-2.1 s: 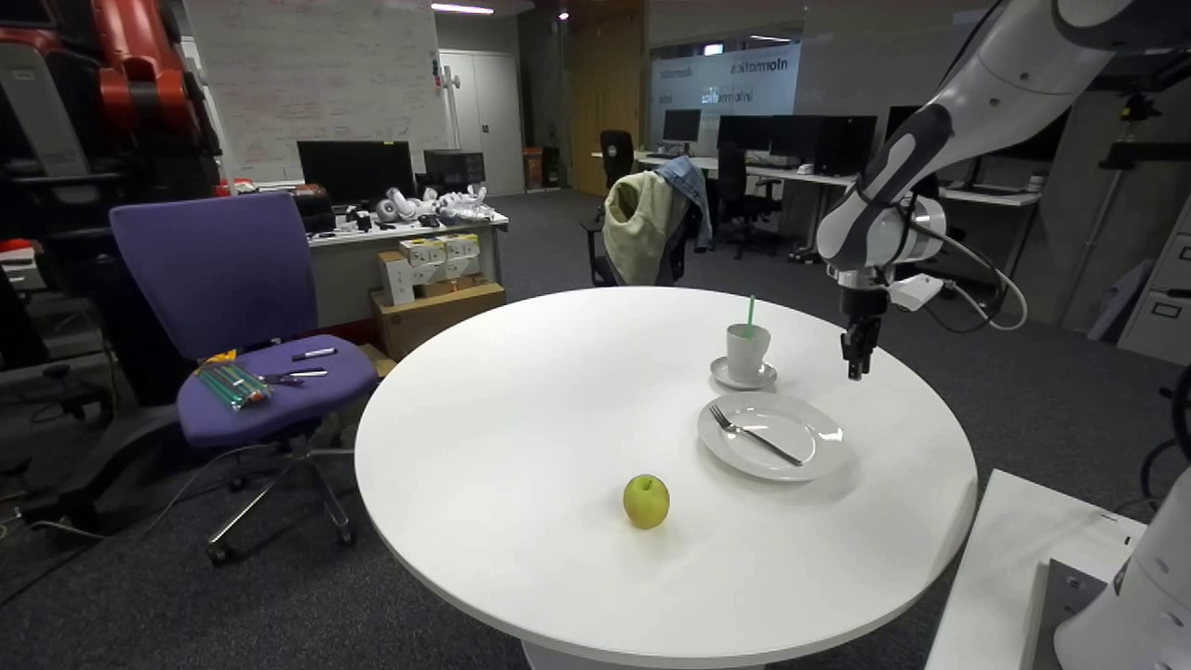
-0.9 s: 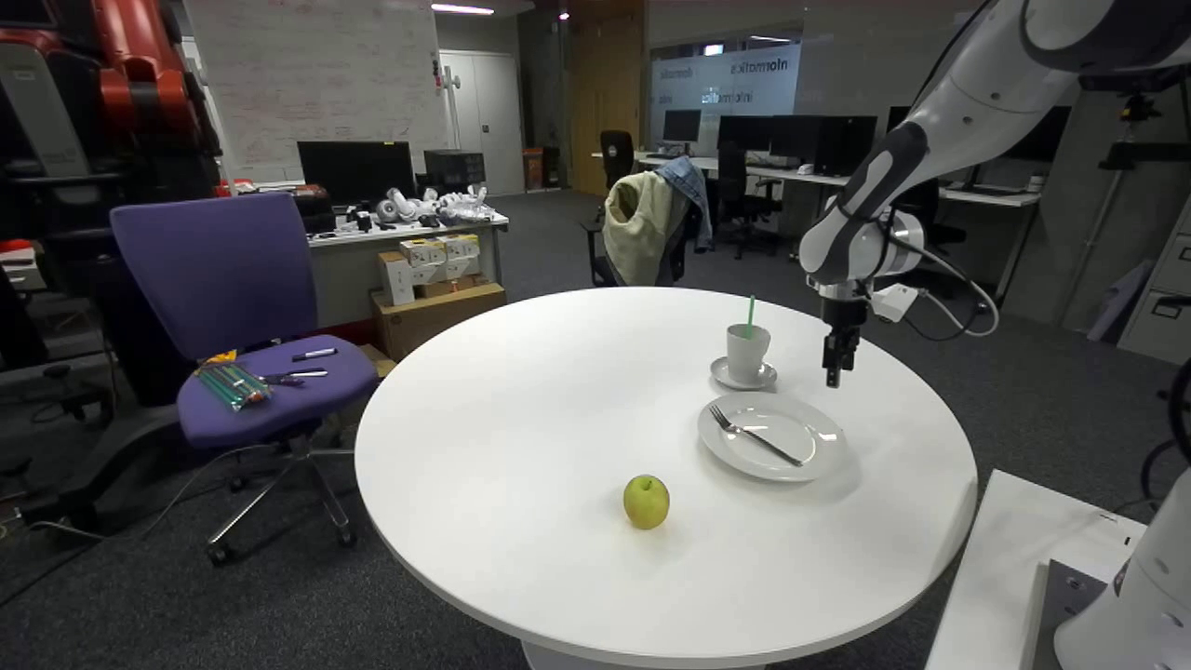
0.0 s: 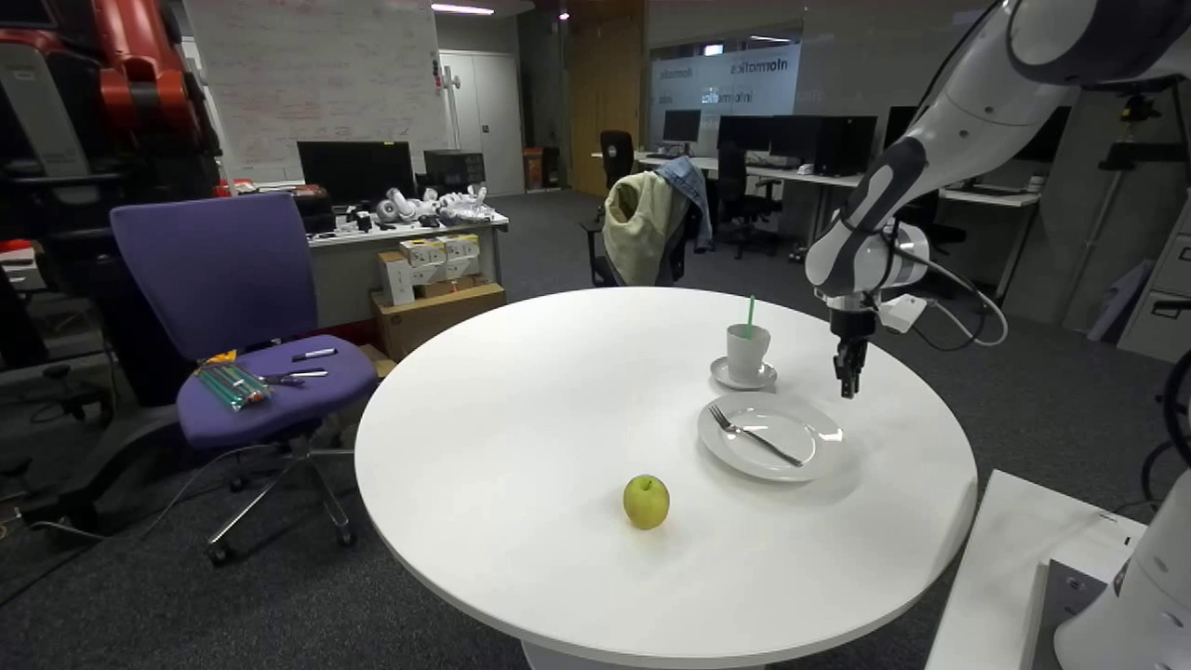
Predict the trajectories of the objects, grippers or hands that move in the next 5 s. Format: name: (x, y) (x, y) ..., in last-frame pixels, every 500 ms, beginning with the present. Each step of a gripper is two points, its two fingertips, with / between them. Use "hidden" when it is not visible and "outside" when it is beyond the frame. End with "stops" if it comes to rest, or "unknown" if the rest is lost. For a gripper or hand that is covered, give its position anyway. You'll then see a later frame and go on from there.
gripper: (853, 391)/(848, 397) (854, 412)/(852, 418) (854, 420)/(852, 428) (853, 424)/(851, 433) (845, 422)/(842, 434) (836, 422)/(835, 425) (836, 422)/(834, 424) (835, 421)/(833, 424) (855, 425)/(854, 428) (872, 417)/(870, 421) (876, 404)/(867, 422)

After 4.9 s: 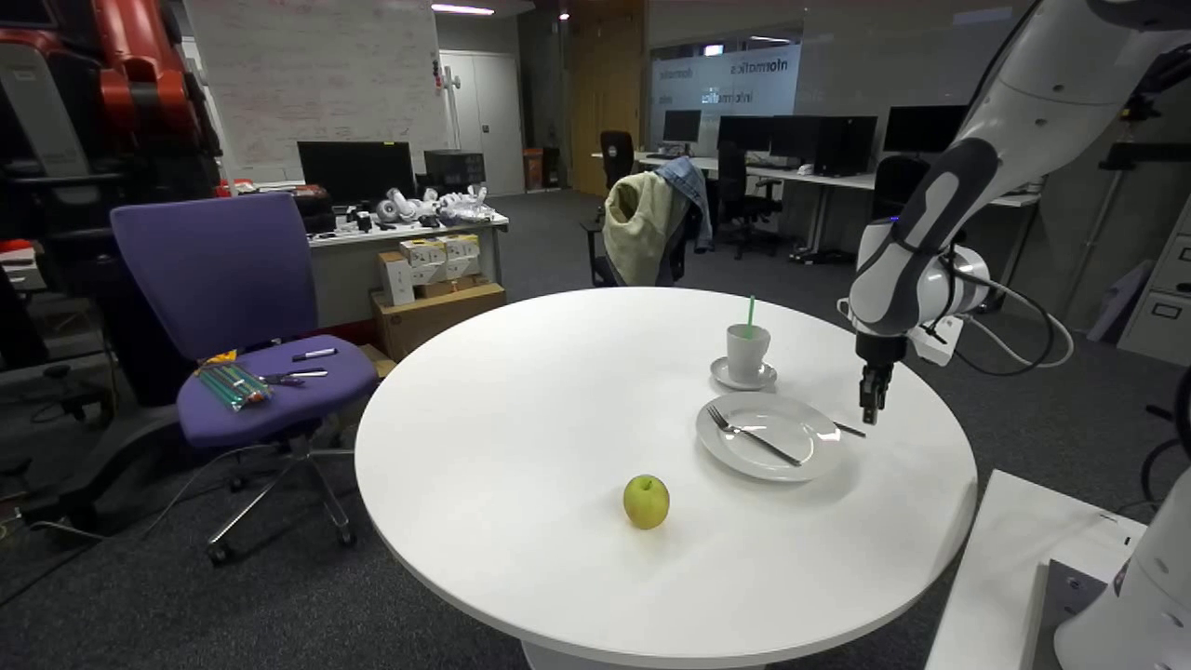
gripper: (876, 407)/(869, 422) (867, 395)/(856, 418) (858, 401)/(850, 417) (853, 403)/(844, 419) (848, 406)/(839, 421) (843, 409)/(834, 423) (842, 410)/(834, 422) (842, 410)/(834, 423) (841, 414)/(834, 425) stops

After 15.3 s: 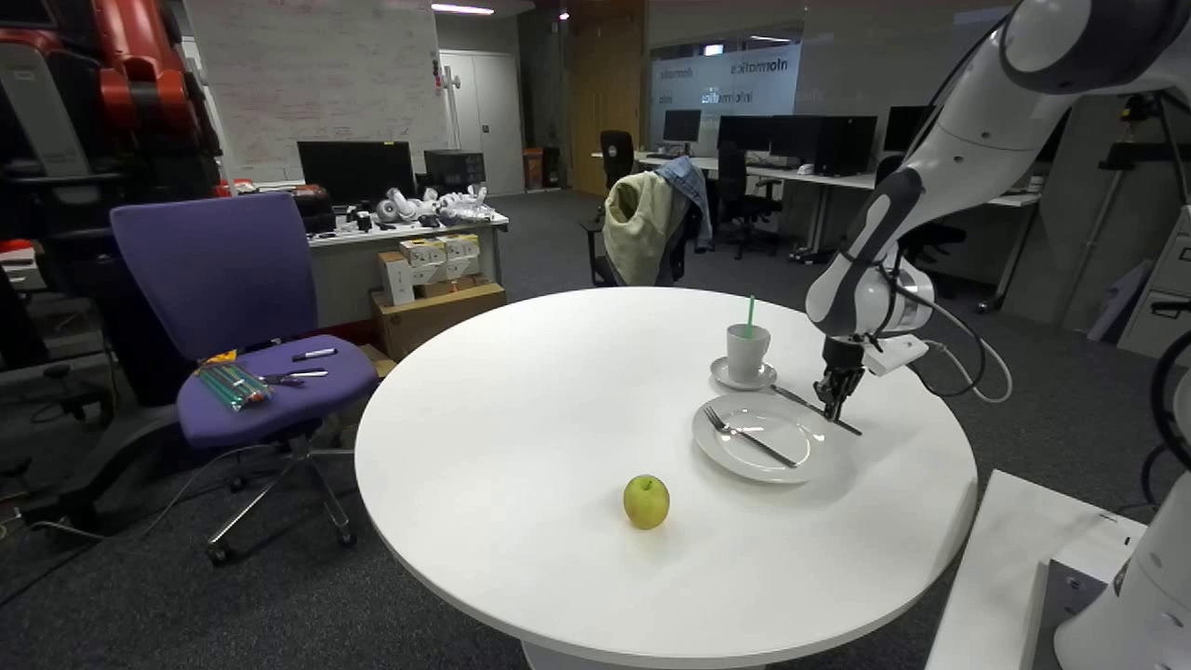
metal table knife: (815, 409) (824, 405) (834, 400) (827, 399) (811, 401) (794, 403) (784, 420) (775, 429) (765, 428) stops
gripper: (833, 416)/(830, 418) (851, 421)/(848, 423) (862, 409)/(860, 412) (839, 406)/(838, 408) (811, 406)/(809, 408) (803, 407)/(800, 409) (797, 425)/(795, 428) (788, 434)/(785, 437) (782, 433)/(780, 435) (787, 424)/(774, 439) (791, 389)/(771, 411)

